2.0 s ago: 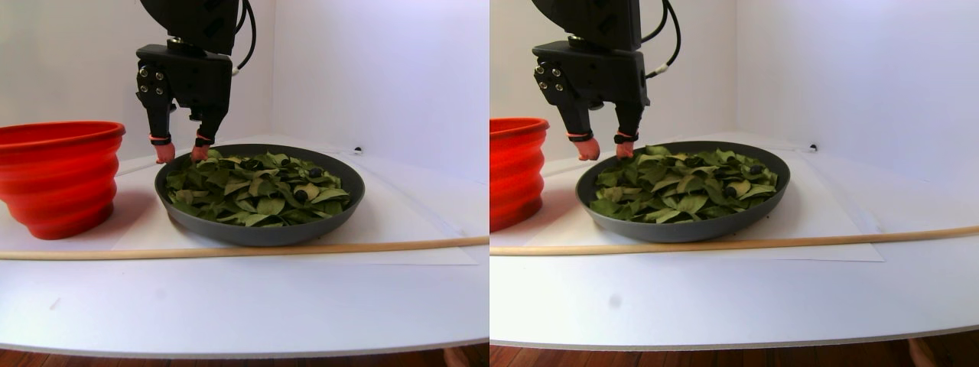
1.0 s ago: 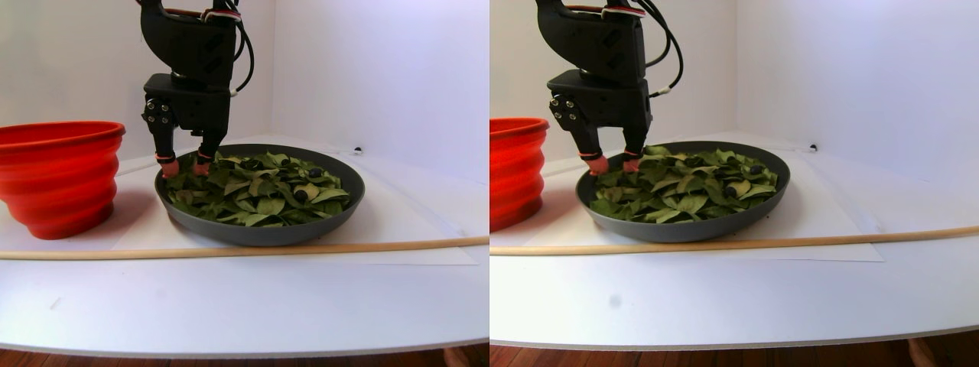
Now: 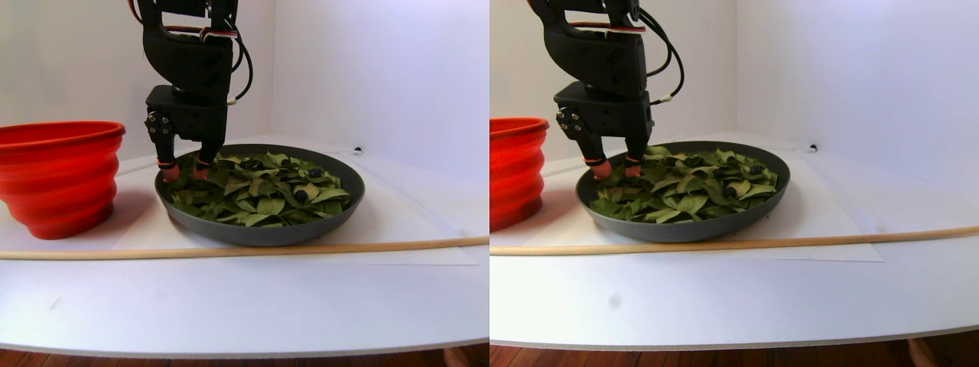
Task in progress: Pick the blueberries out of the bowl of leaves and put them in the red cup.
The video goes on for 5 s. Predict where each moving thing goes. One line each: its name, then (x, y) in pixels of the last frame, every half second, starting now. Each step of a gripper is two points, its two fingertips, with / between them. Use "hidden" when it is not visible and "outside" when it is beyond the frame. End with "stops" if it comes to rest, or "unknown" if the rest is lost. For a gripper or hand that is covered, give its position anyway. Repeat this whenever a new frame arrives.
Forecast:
dark blueberry: (194, 183) (194, 183) (194, 183) (194, 184) (195, 185) (195, 185) (195, 182) (195, 178) (191, 169) (180, 146) (165, 123)
black gripper with pink fingertips: (171, 179)/(200, 177) (176, 182)/(205, 180) (177, 183)/(206, 182) (179, 185)/(207, 184) (182, 186)/(208, 185) (184, 185)/(207, 185) (185, 183)/(206, 182) (184, 179)/(206, 178) (181, 170)/(203, 169) (169, 148)/(192, 146) (153, 123)/(178, 124)

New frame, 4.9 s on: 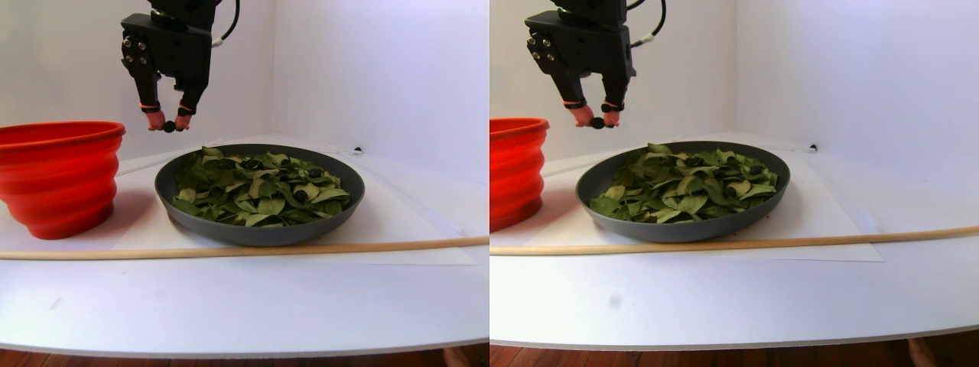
dark blueberry: (170, 127) (147, 109) (120, 98) (89, 96) hidden hidden hidden hidden hidden hidden hidden
black gripper with pink fingertips: (158, 127)/(182, 127) (135, 108)/(160, 111) (108, 96)/(135, 101) (75, 95)/(105, 102) (53, 90)/(95, 101) (77, 96)/(118, 105) (107, 98)/(145, 104) (136, 99)/(171, 102) (163, 101)/(194, 102) (180, 107)/(211, 106) (198, 116)/(226, 114)

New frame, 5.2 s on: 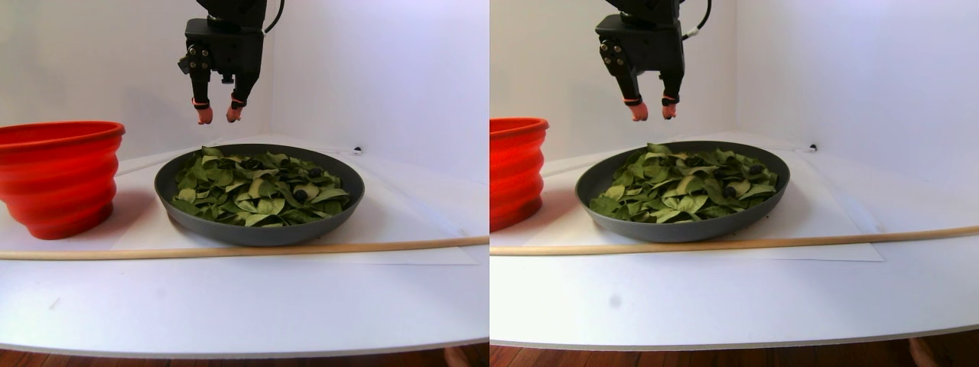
black gripper with pink fingertips: (205, 122)/(233, 119) (213, 129)/(239, 126) (220, 139)/(246, 135) (228, 149)/(253, 145) (232, 156)/(256, 153) (233, 160)/(258, 157) (235, 163)/(259, 160) stops

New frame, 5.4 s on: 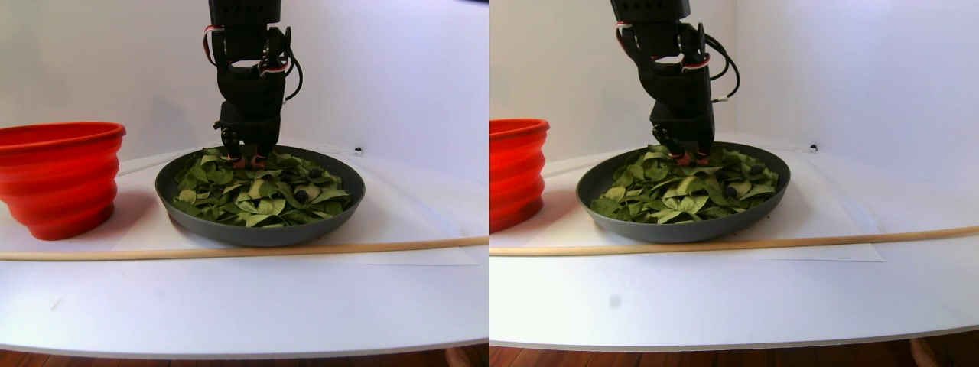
dark blueberry: (249, 167) (247, 167) (246, 167) (241, 159) (237, 148) (226, 140) (210, 125) (188, 112) (158, 98) (132, 90) (106, 87)
black gripper with pink fingertips: (240, 167)/(259, 165) (238, 167)/(257, 166) (235, 168)/(255, 166) (231, 161)/(251, 159) (226, 150)/(246, 148) (216, 140)/(236, 138) (199, 125)/(220, 125) (177, 110)/(198, 112) (146, 96)/(170, 100) (119, 87)/(145, 93) (92, 84)/(119, 92)

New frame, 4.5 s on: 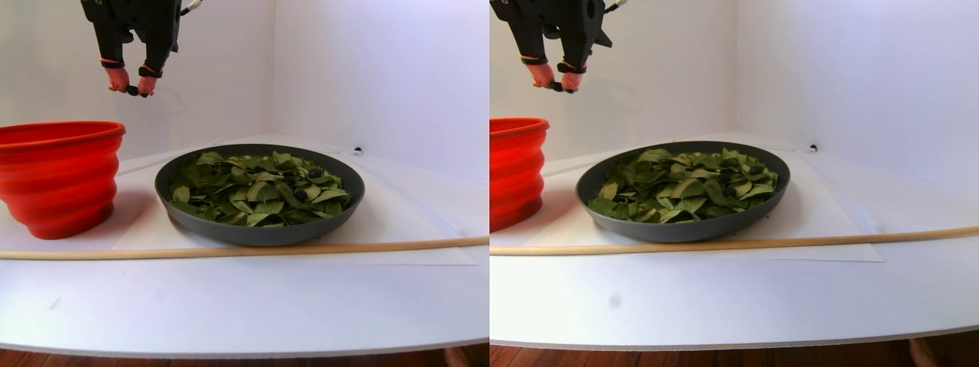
dark blueberry: (132, 90) (106, 87) (80, 95) hidden hidden hidden hidden hidden hidden hidden hidden
black gripper with pink fingertips: (119, 87)/(145, 93) (92, 84)/(119, 92) (64, 92)/(95, 101) (73, 89)/(109, 99) (83, 87)/(122, 96) (115, 84)/(151, 90) (148, 79)/(180, 83) (175, 78)/(206, 81) (199, 86)/(229, 87) (221, 95)/(252, 93) (242, 104)/(274, 101)

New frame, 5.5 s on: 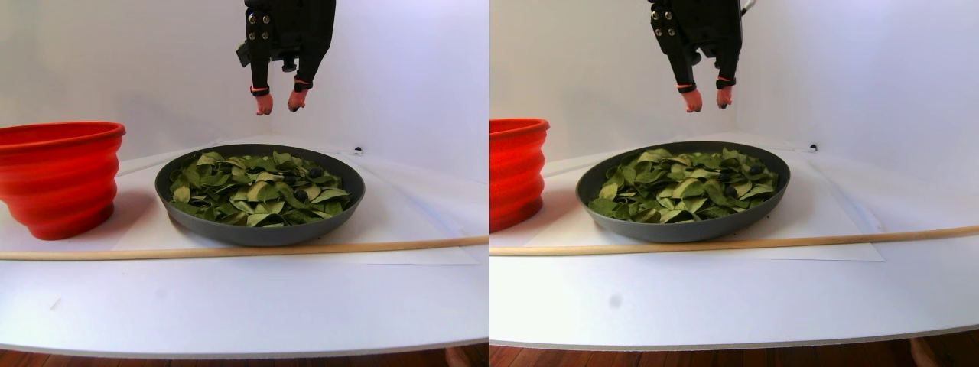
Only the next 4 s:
black gripper with pink fingertips: (263, 113)/(295, 109) (275, 135)/(308, 128) (280, 156)/(311, 153) (282, 166)/(312, 163) (282, 172)/(313, 171) (279, 176)/(308, 176) stops

